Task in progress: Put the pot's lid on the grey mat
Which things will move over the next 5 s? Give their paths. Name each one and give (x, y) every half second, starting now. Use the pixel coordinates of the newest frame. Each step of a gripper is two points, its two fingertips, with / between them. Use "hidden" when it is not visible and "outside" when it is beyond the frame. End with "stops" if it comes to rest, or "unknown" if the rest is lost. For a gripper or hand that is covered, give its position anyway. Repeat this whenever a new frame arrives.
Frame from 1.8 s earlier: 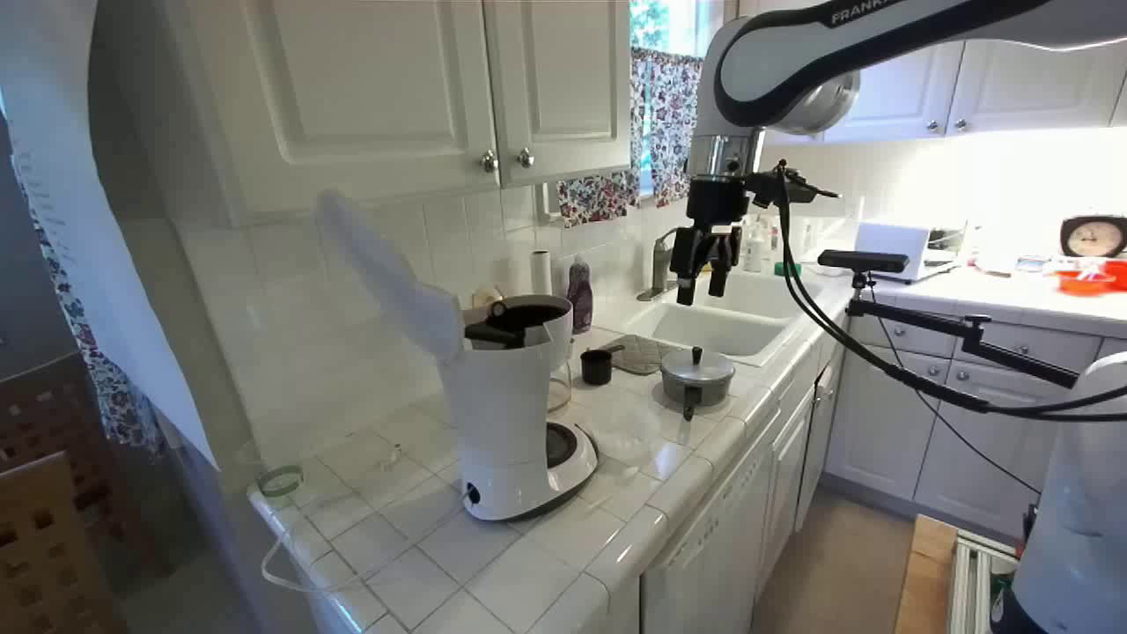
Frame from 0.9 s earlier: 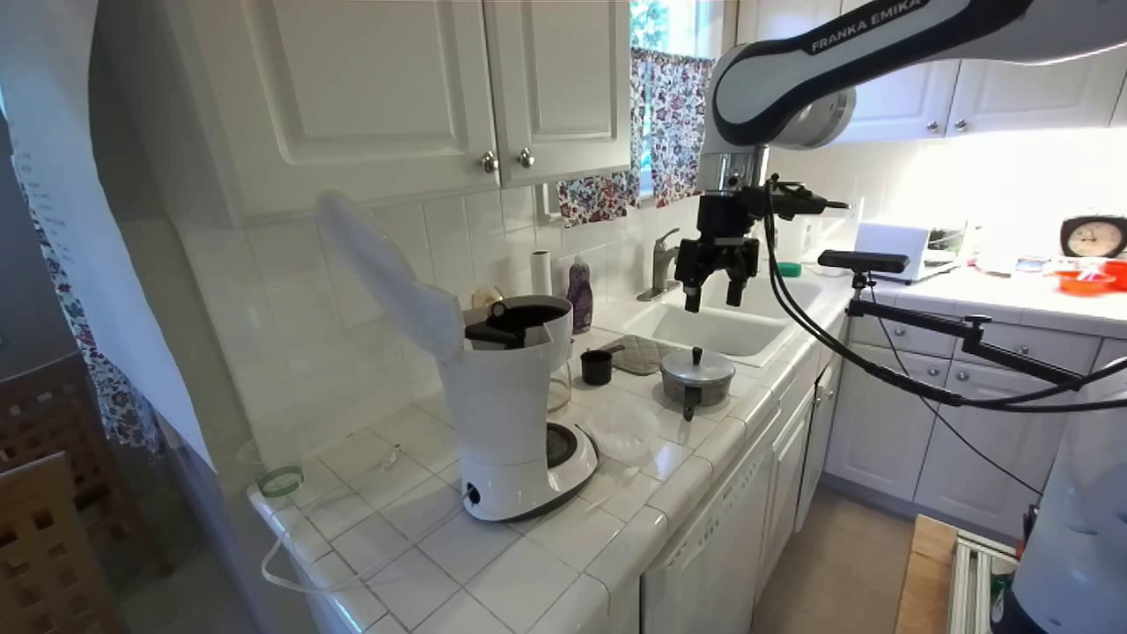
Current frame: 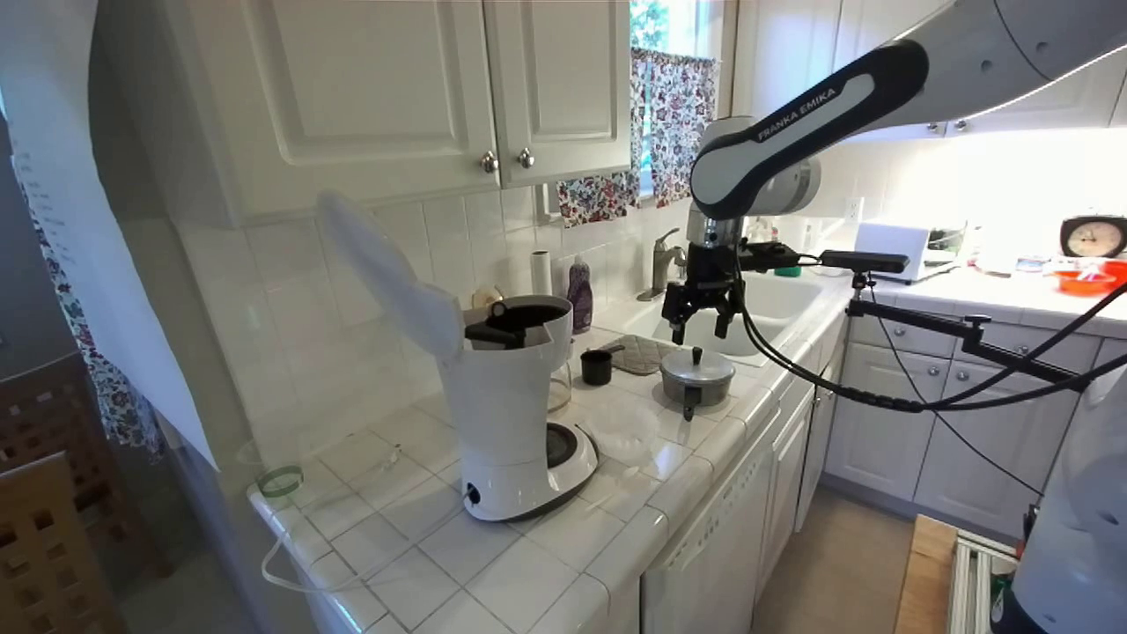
silver pot lid with black knob: (697, 365) (697, 365) (697, 365) (697, 365) (697, 365) (698, 365) (691, 364) (662, 363) stops
grey saucepan with black handle: (696, 382) (696, 382) (696, 382) (696, 382) (696, 382) (696, 382) (690, 382) (664, 382) (666, 385) stops
gripper: (719, 336)/(679, 342) (722, 342)/(681, 347) (718, 363)/(678, 368) (712, 382)/(671, 384) (709, 390)/(668, 391) (704, 402)/(667, 404) (691, 406)/(676, 407) (688, 406)/(677, 407) (694, 411)/(683, 412) (718, 409)/(709, 413) (723, 405)/(716, 409)

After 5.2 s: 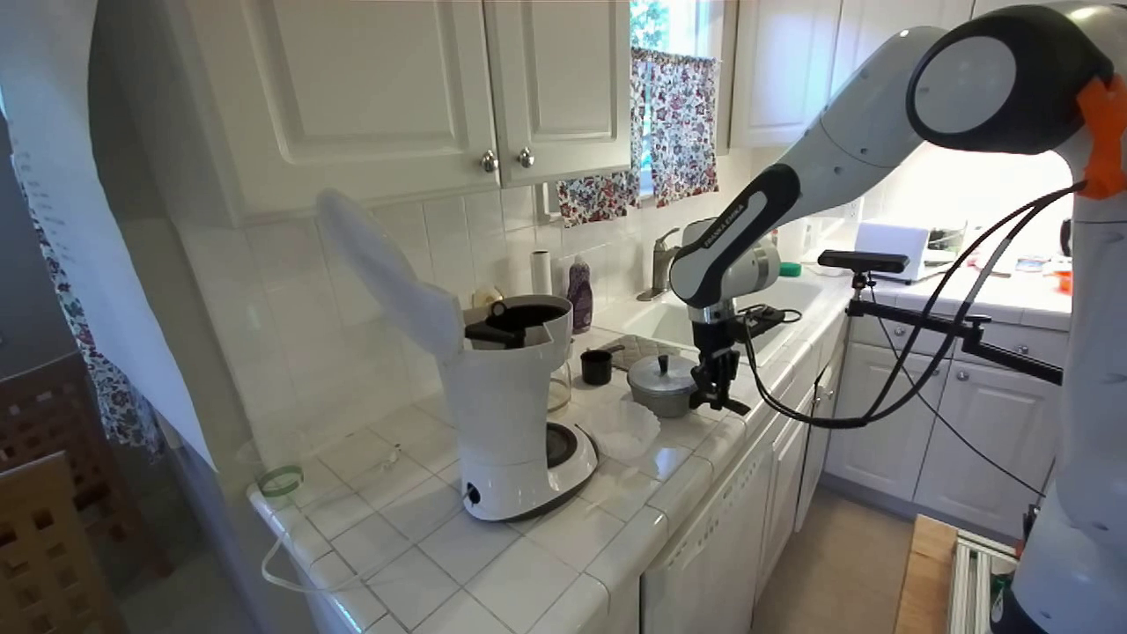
silver pot lid with black knob: (664, 372) (665, 376) (667, 379) (667, 379) (667, 379) (667, 379) (667, 379) (667, 379) (670, 377) (673, 364) (676, 349)
gripper: (724, 403)/(717, 408) (728, 408)/(723, 413) (734, 399)/(719, 413) (733, 369)/(708, 385) (723, 356)/(696, 371) (707, 349)/(681, 364) (688, 351)/(665, 367) (677, 361)/(664, 371) (672, 364)/(666, 369) (672, 355)/(666, 360) (677, 335)/(671, 339)

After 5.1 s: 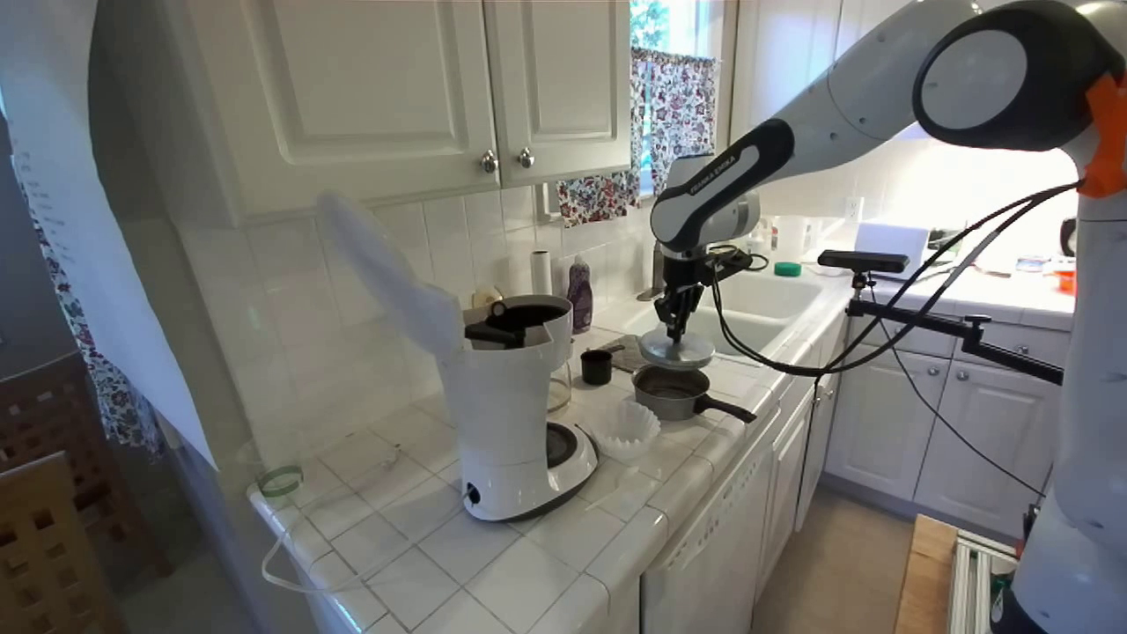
silver pot lid with black knob: (676, 347) (692, 330) (708, 313) (714, 309) (720, 304) (719, 300) (697, 298) (685, 301) stops
gripper: (680, 332)/(673, 336) (704, 317)/(696, 320) (713, 300)/(706, 303) (713, 301)/(706, 304) (727, 293)/(719, 296) (724, 286)/(717, 290) (705, 282)/(698, 285) (689, 290)/(683, 293) stops

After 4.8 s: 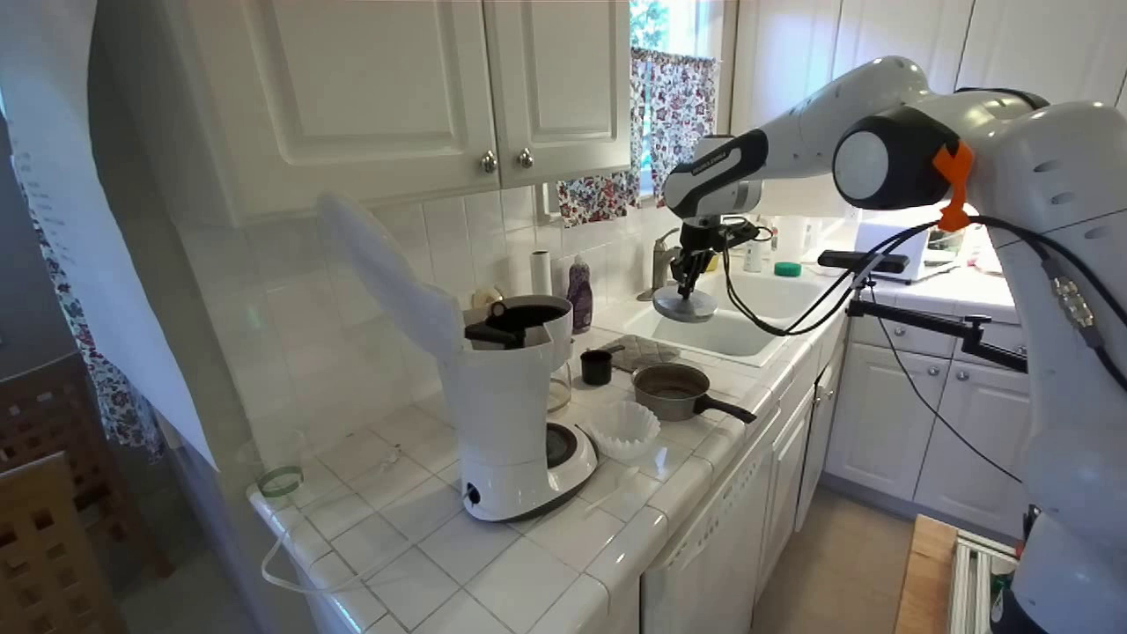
silver pot lid with black knob: (683, 303) (681, 308) (677, 313) (669, 318) (662, 322) (655, 328) (652, 336) (651, 344) stops
gripper: (690, 291)/(684, 294) (690, 296)/(684, 299) (678, 300)/(673, 303) (668, 304)/(663, 308) (663, 311)/(659, 315) (657, 317)/(654, 320) (654, 323)/(651, 327) (653, 330)/(650, 334) (652, 317)/(645, 328) (657, 311)/(642, 322) (660, 302)/(636, 308)

